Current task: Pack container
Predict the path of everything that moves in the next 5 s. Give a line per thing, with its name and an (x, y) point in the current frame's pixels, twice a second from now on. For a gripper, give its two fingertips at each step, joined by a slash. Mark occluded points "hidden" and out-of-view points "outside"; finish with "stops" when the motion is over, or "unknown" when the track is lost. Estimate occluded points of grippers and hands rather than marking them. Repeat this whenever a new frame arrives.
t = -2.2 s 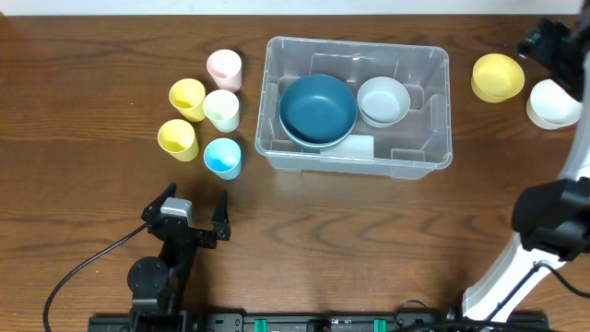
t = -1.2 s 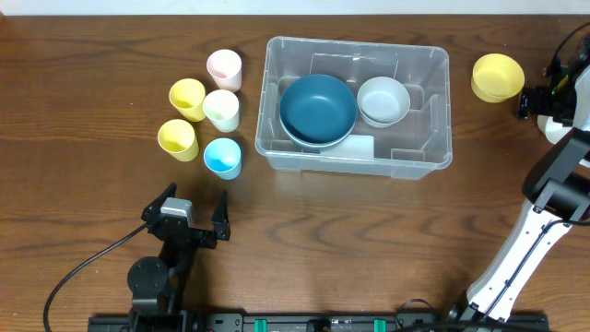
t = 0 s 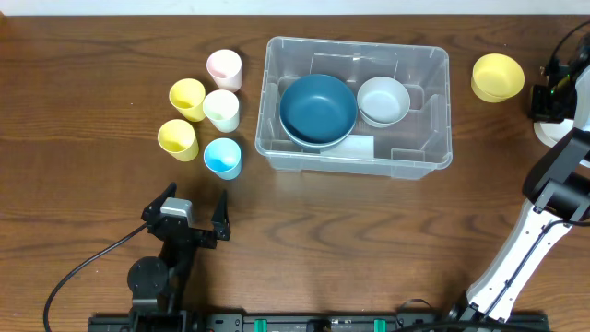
white bowl: (560, 124) (505, 97) (450, 70) (403, 52) (391, 74) (385, 92) (383, 98) stops
robot's right gripper: (540, 120)/(540, 120) (545, 97)/(545, 97) outside (363, 64)/(363, 64) (366, 77)/(366, 77) (364, 95)/(364, 95) (358, 99)/(371, 95) (347, 70)/(390, 60) (470, 26)/(523, 29) (474, 72)/(519, 73) (462, 94)/(504, 93)

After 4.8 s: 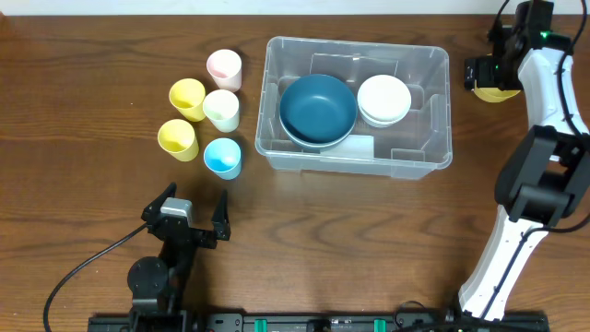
yellow bowl: (498, 77) (499, 84) (509, 89) (517, 58) (444, 37) (414, 67) (388, 93) (383, 97) stops
robot's right gripper: (467, 84)/(510, 83) (463, 99)/(498, 98) (485, 100)/(485, 100) (518, 32)/(518, 32) (387, 37)/(387, 37) (370, 78)/(370, 78) (364, 95)/(365, 95) (359, 94)/(366, 93) (370, 94)/(370, 94) (376, 100)/(376, 100) (376, 116)/(376, 116)

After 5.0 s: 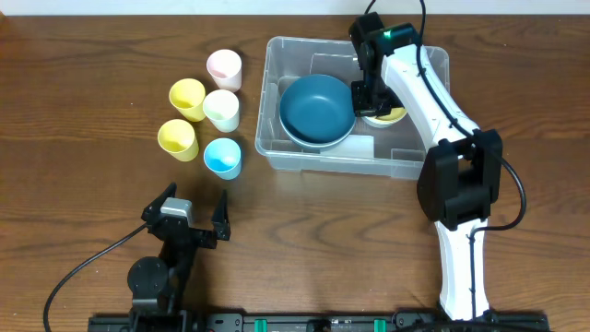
robot's left gripper: (176, 183)/(223, 190) (176, 183)/(223, 190) (176, 183)/(223, 190) (176, 183)/(223, 190) (176, 183)/(223, 190) (184, 182)/(230, 193) (184, 159)/(233, 177) (160, 164)/(212, 160) (176, 165)/(222, 155) (174, 164)/(218, 152) (178, 182)/(219, 168)
robot's right gripper: (376, 116)/(376, 116) (367, 83)/(409, 82) (472, 47)/(523, 71) (491, 79)/(540, 105) (516, 90)/(563, 120) stops

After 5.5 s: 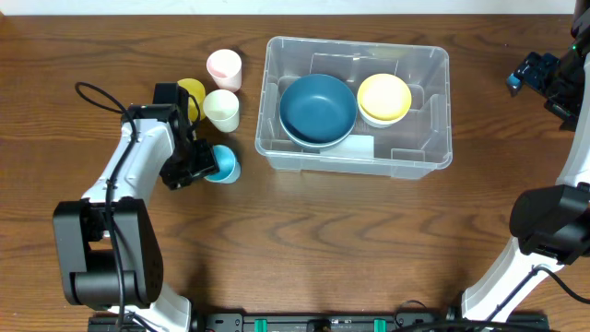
light blue cup: (220, 164) (220, 169) (214, 147) (265, 114) (328, 95) (360, 106) (364, 122) (365, 134) (355, 138) (344, 140) (345, 140)
large dark blue bowl: (318, 110) (318, 110) (318, 110) (318, 110) (318, 110) (318, 110) (318, 110) (318, 110) (313, 107) (305, 102) (304, 101)
robot's left gripper: (191, 180)/(213, 172) (204, 177)/(204, 176) (197, 153)/(198, 153) (232, 110)/(233, 110) (319, 86)/(320, 86) (343, 102)/(344, 103) (348, 118)/(349, 118) (348, 129)/(348, 129) (334, 133)/(335, 133) (323, 135)/(324, 135) (328, 133)/(329, 133)

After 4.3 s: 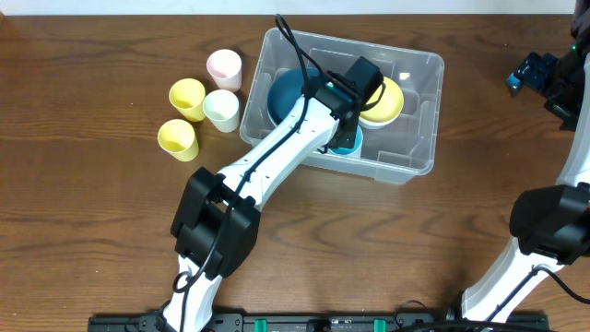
robot's left gripper: (324, 135)/(325, 135) (326, 133)/(327, 133) (328, 138)/(329, 138) (328, 137)/(332, 138) (329, 138)/(342, 140) (336, 141)/(337, 141) (333, 140)/(341, 141) (332, 135)/(347, 137) (248, 92)/(288, 91) (116, 136)/(152, 118) (133, 157)/(163, 138)

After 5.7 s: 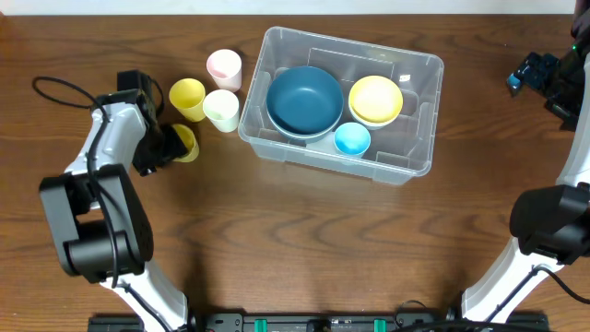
yellow cup: (179, 143) (220, 122) (261, 102) (302, 81) (348, 104) (352, 117) (353, 127) (353, 132) stops
robot's left gripper: (159, 167)/(178, 157) (164, 158)/(164, 158) (171, 115)/(172, 115) (289, 69)/(290, 70) (332, 96)/(333, 96) (335, 113)/(336, 113) (335, 124)/(336, 125) (335, 127)/(340, 129) (326, 122)/(346, 128) (194, 65)/(235, 57) (181, 95)/(215, 84)

